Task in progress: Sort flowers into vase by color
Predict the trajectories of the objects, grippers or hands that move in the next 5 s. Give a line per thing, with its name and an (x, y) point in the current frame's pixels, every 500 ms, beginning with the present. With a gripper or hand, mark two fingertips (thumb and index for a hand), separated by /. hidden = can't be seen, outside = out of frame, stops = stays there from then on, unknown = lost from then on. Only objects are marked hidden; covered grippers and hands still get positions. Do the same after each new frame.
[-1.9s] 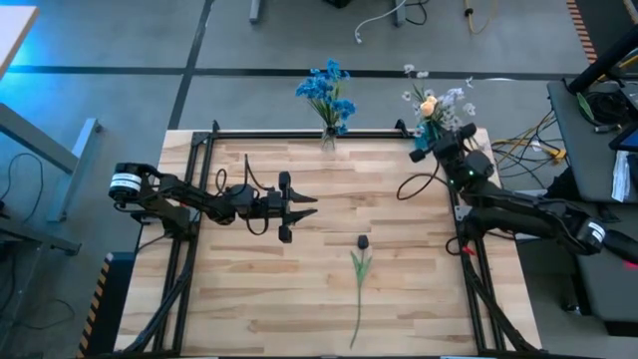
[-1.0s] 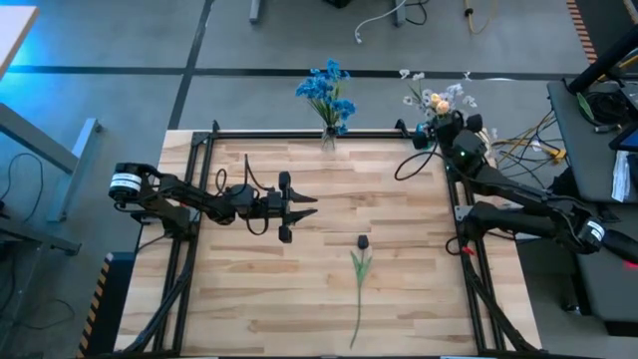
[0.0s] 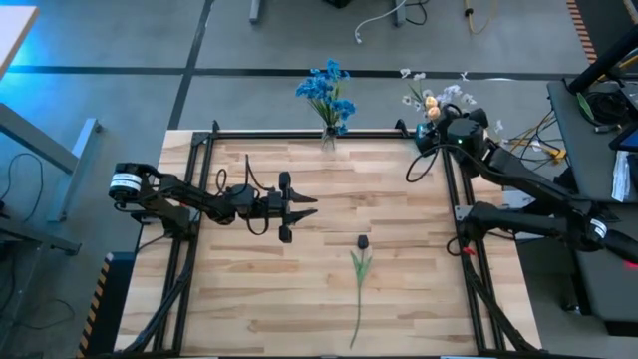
black tulip: (361, 282) (361, 282) (361, 282) (361, 282) (361, 282) (361, 282) (361, 282) (361, 282) (361, 282) (365, 277) (372, 269)
robot's left gripper: (318, 202)/(318, 210) (318, 202)/(318, 210) (318, 202)/(318, 210) (318, 203)/(318, 211) (318, 203)/(318, 211) (318, 203)/(318, 211) (318, 204)/(318, 212) (318, 208)/(318, 213) (318, 217)/(317, 223) stops
robot's right gripper: (431, 120)/(448, 112) (440, 126)/(455, 117) (433, 130)/(434, 129) (413, 120)/(413, 120) (425, 111)/(426, 111) (429, 110)/(429, 109) (428, 118)/(428, 118) (392, 179)/(392, 179) (375, 236)/(376, 234) (360, 253)/(367, 246) (357, 257)/(361, 253)

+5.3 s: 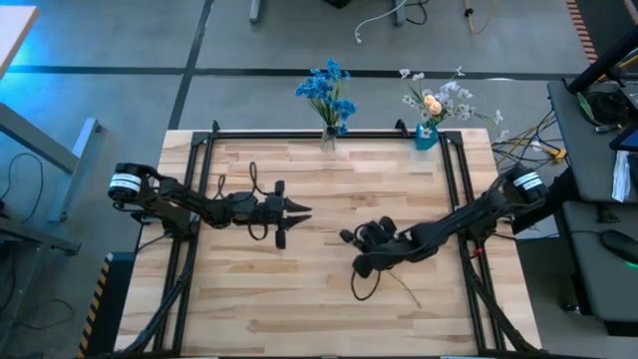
black tulip: (376, 264) (351, 220) (331, 160) (317, 119) (319, 109) (320, 100) (321, 95) (322, 95) (299, 102) (282, 116) (280, 133)
robot's left gripper: (312, 211)/(312, 216) (298, 209)/(299, 214) (298, 208)/(299, 213) (298, 209)/(299, 214) (298, 210)/(298, 215) (298, 210)/(298, 215) (298, 210)/(298, 215) (298, 210)/(298, 215) (298, 210)/(298, 215) (297, 207)/(298, 212) (292, 180)/(294, 183)
robot's right gripper: (353, 245)/(354, 245) (331, 207)/(331, 207) (315, 145)/(315, 144) (304, 88)/(304, 88) (309, 74)/(309, 74) (310, 73)/(310, 73) (310, 71)/(311, 71) (312, 71)/(312, 71) (310, 76)/(313, 71) (309, 88)/(312, 82) (328, 118)/(328, 117)

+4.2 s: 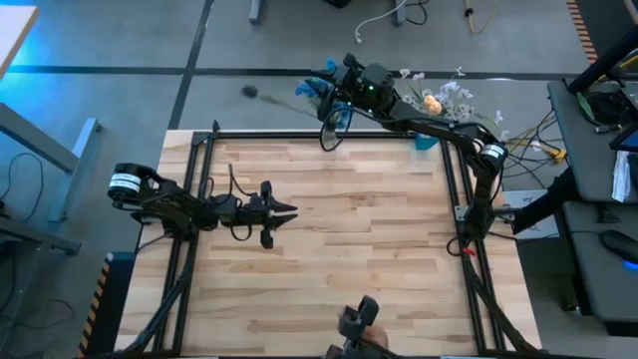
black tulip: (284, 106) (281, 123) (279, 140) (277, 151) (278, 146) stops
robot's left gripper: (298, 210)/(298, 215) (297, 201)/(298, 206) (293, 170)/(295, 173) (278, 151)/(283, 152) (280, 150)/(289, 149) (272, 139)/(281, 136) (271, 137)/(279, 134) (268, 147)/(275, 147) (274, 139)/(277, 144) (276, 144)/(276, 150) (271, 150)/(271, 151)
robot's right gripper: (309, 79)/(313, 72) (315, 92)/(315, 92) (339, 136)/(339, 136) (360, 153)/(360, 153) (366, 155)/(366, 155) (366, 155)/(366, 155) (365, 156)/(366, 156) (366, 158)/(366, 158) (366, 159)/(366, 158) (367, 161)/(367, 160) (367, 165)/(367, 165)

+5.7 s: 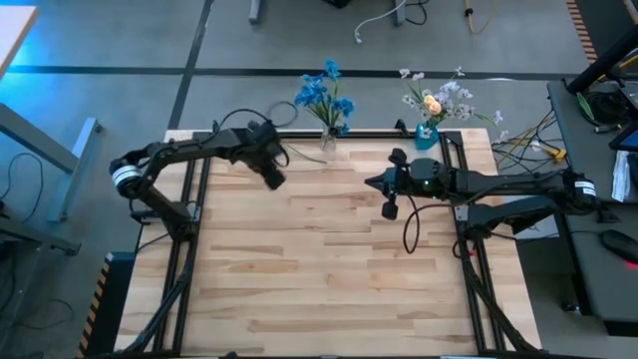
black tulip: (280, 144) (280, 144) (280, 144) (283, 139) (280, 137) (280, 140) (287, 125) (309, 110) (328, 98) (331, 95) (335, 93)
robot's left gripper: (272, 172)/(272, 172) (279, 148)/(285, 147) (285, 145)/(294, 141) (283, 138)/(292, 134) (286, 138)/(287, 137) (284, 144)/(284, 144) (289, 139)/(289, 139) (295, 128)/(295, 128) (329, 97)/(329, 97) (337, 87)/(337, 87) (339, 91)/(339, 91)

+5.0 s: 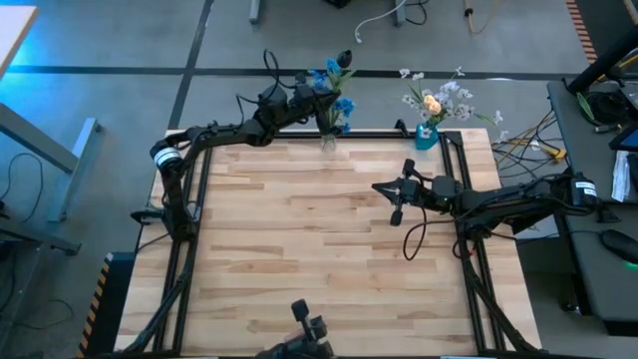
black tulip: (335, 93) (336, 95) (330, 107) (323, 113) stops
hand on the left: outside outside (303, 337)/(297, 323) (295, 339)/(287, 326) (283, 342)/(277, 331) (278, 348)/(272, 337) outside outside outside outside outside
robot's left gripper: (339, 91)/(339, 91) (339, 95)/(339, 95) (335, 93)/(338, 98) (328, 97)/(331, 103) (319, 102)/(322, 110) (316, 109)/(320, 121) (303, 124)/(307, 135) (281, 152)/(284, 159) (278, 184)/(278, 184) (267, 191)/(267, 191) (260, 191)/(260, 191)
robot's right gripper: (371, 185)/(372, 184) (371, 185)/(372, 184) (371, 185)/(372, 185) (371, 185)/(371, 185) (371, 185)/(371, 185) (371, 185)/(371, 185) (371, 185)/(371, 185) (375, 188)/(375, 188) (387, 194)/(387, 194) (396, 197)/(396, 197) (404, 196)/(404, 196)

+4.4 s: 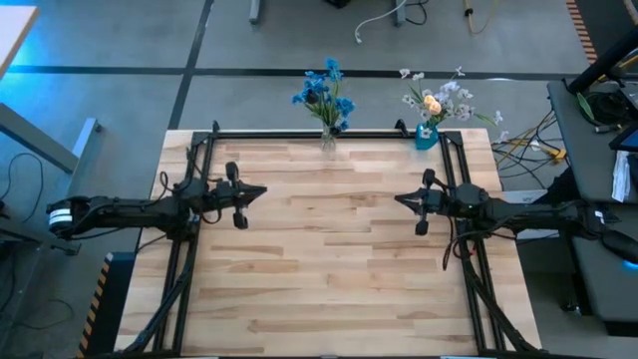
robot's left gripper: (267, 189)/(267, 189) (262, 191)/(262, 191) (249, 188)/(249, 188) (249, 185)/(249, 185) (251, 187)/(251, 187) (252, 190)/(252, 190) (247, 178)/(247, 178) (246, 173)/(246, 173) stops
robot's right gripper: (395, 197)/(395, 197) (403, 196)/(403, 196) (404, 196)/(405, 195) (406, 191)/(406, 191) (405, 190)/(405, 189) (404, 190)/(404, 190) (410, 180)/(410, 179) (409, 180)/(409, 180) (408, 180)/(409, 180) (408, 180)/(409, 180) (407, 185)/(407, 185)

